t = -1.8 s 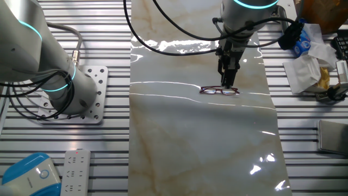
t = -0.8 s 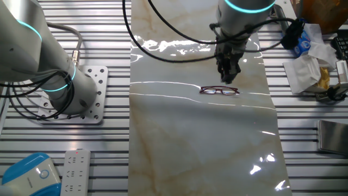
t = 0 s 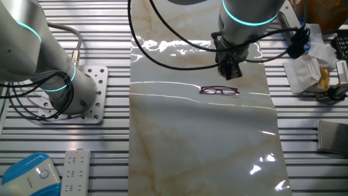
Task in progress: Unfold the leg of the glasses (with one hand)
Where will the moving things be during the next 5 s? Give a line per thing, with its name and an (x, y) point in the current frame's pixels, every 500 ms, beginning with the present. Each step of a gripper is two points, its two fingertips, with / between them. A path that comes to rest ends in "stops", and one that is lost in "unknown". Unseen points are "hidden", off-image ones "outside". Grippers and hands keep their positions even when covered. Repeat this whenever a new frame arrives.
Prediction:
gripper: (222, 71)/(222, 71) (221, 69)/(223, 74) (222, 71)/(223, 77) (222, 73)/(223, 79) (220, 78)/(222, 83) (219, 79)/(221, 84) (218, 77)/(221, 86) (219, 80)/(220, 85) (228, 81)/(229, 86) (234, 83)/(235, 88) (235, 84)/(236, 89)

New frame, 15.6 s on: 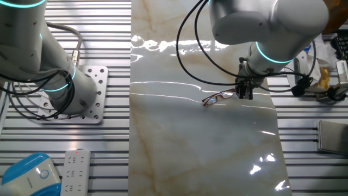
red-framed glasses: (219, 96) (219, 96) (220, 96) (218, 94) (217, 92) (215, 90) (213, 88) (211, 86) (212, 82) (214, 80) (215, 77)
gripper: (238, 92)/(238, 93) (238, 92)/(238, 93) (238, 90)/(238, 91) (239, 87)/(239, 87) (239, 84)/(239, 85) (239, 81)/(238, 82) (237, 77)/(237, 78) (236, 75)/(236, 76) (239, 71)/(239, 72) (241, 67)/(241, 68) (243, 66)/(243, 67)

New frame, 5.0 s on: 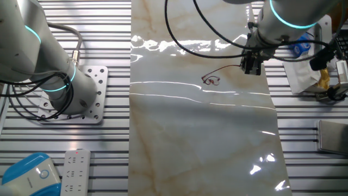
red-framed glasses: (215, 77) (215, 75) (215, 74) (216, 73) (217, 74) (216, 76) (216, 78) (215, 79) (215, 79) (215, 79) (205, 88)
gripper: (242, 65)/(242, 66) (245, 62)/(245, 63) (244, 61)/(244, 62) (245, 60)/(245, 61) (248, 59)/(248, 60) (245, 63)/(245, 64) (243, 65)/(243, 66) (242, 67)/(242, 68) stops

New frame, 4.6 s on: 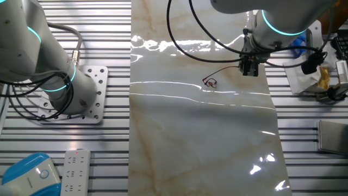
red-framed glasses: (215, 79) (203, 90) stops
gripper: (242, 67)/(242, 68) (241, 64)/(241, 70) (241, 64)/(241, 70) (237, 70)/(237, 75) (234, 74)/(234, 80) (229, 79)/(229, 85) (223, 84)/(222, 90) (215, 92)/(215, 92) (212, 94)/(212, 94) (211, 95)/(211, 95) (215, 93)/(215, 93)

